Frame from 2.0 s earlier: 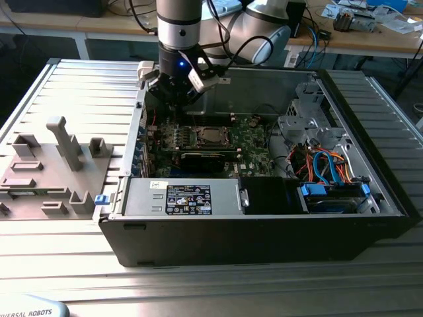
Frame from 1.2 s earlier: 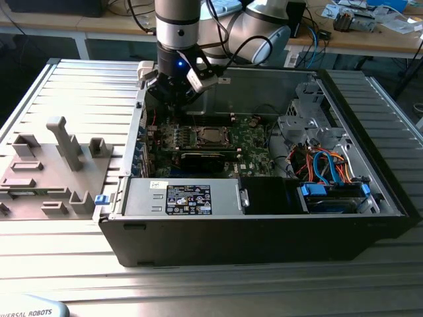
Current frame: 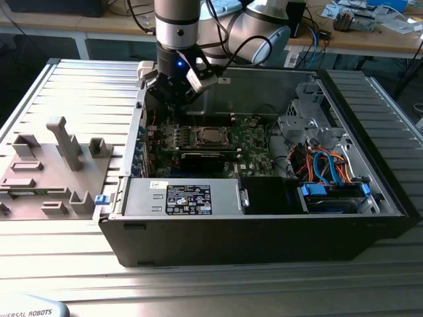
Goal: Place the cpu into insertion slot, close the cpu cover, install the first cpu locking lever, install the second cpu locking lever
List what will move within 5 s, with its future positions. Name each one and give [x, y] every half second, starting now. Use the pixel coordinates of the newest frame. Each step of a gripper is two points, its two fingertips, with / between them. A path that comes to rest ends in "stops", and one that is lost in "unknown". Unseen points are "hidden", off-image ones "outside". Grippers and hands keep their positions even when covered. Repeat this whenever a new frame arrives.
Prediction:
gripper: [178, 117]/[177, 117] [180, 117]/[180, 117] [182, 116]/[181, 116] [183, 112]/[182, 112] [184, 108]/[184, 108] [187, 108]/[187, 108] [190, 108]/[190, 108] [192, 108]/[192, 108] stops

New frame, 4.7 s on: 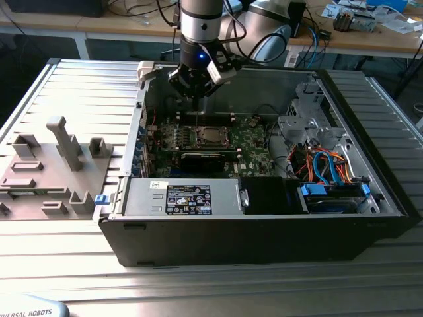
metal CPU locking lever: [196, 119] [197, 119] [197, 119] [210, 122] stops

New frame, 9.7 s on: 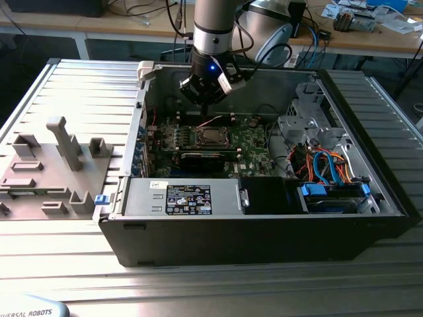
gripper: [204, 114]/[203, 114] [204, 114]/[204, 114] [204, 116]/[204, 116] [205, 119]/[204, 119] [208, 121]/[207, 121] [212, 123]/[212, 123] [215, 125]/[214, 125] stops

